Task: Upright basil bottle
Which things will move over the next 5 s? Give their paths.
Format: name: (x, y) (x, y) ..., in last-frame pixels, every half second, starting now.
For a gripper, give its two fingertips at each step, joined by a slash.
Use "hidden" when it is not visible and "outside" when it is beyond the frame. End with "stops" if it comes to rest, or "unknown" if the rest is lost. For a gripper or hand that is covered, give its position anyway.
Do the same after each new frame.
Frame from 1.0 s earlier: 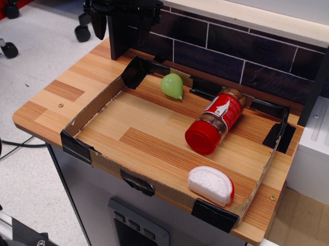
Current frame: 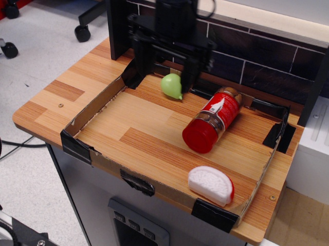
red-capped basil bottle: (212, 120) (213, 120) (210, 118) (212, 120) (212, 120) (212, 113) (211, 68) (198, 77) (187, 106) (164, 117) (154, 129)
black robot gripper: (143, 77)/(185, 92) (160, 97)/(201, 114) (173, 117)/(214, 135) (176, 130)/(214, 151) (173, 139)/(209, 160) (173, 135)/(209, 154) (171, 90)/(214, 105) (159, 96)/(205, 111) (154, 120)/(198, 137) (132, 129)/(178, 143) (121, 134)/(170, 146)

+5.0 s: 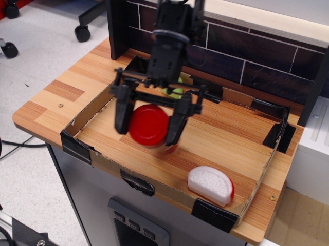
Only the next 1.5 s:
red-capped basil bottle: (154, 129) (150, 140) (154, 131) (154, 128)
black robot gripper: (121, 134)/(170, 146) (116, 139)/(167, 149) (117, 122)/(168, 134) (107, 53)/(164, 66)

